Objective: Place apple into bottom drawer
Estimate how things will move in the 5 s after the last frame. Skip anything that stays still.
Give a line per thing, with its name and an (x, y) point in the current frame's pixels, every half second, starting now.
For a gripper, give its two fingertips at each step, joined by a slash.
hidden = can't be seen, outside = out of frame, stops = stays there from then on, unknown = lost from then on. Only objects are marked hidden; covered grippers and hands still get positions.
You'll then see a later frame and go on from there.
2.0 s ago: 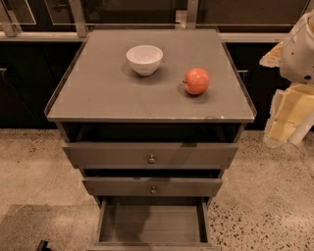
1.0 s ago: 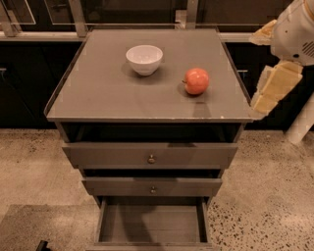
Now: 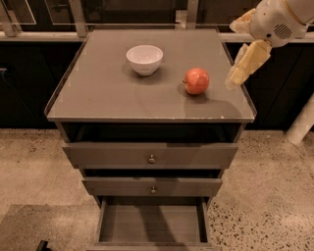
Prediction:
robot gripper: (229, 87)/(231, 26) (220, 87)/(222, 31) (210, 86)/(213, 35) (202, 89)/(205, 41) (197, 95)/(200, 51) (196, 100)/(198, 58) (195, 104)/(198, 64) (194, 103)/(197, 70) (192, 99)/(196, 73) (189, 97)/(193, 72) (191, 94)/(195, 66)

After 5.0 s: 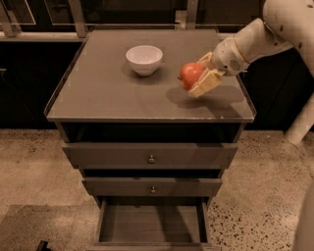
red apple: (194, 77) (208, 81) (221, 98) (214, 111) (207, 123) (205, 166) (204, 181) (200, 189) (196, 197) (192, 203) (187, 212)
robot gripper: (191, 94)/(195, 66) (203, 100)/(210, 69) (212, 118)/(221, 86) (206, 130)/(215, 98) (199, 143)/(209, 111) (196, 183)/(207, 157) (195, 196)/(206, 173) (191, 201)/(201, 183) (186, 207)/(197, 191) (182, 212)/(193, 199) (177, 219)/(187, 208)

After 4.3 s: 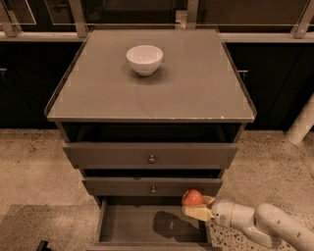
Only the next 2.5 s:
red apple: (193, 200) (188, 209) (183, 218) (180, 225) (179, 226) (179, 227)
robot gripper: (184, 210)/(194, 196) (179, 217)/(189, 205) (174, 224)/(184, 214) (170, 229)/(180, 221) (170, 230)/(180, 223) (169, 231)/(179, 224)

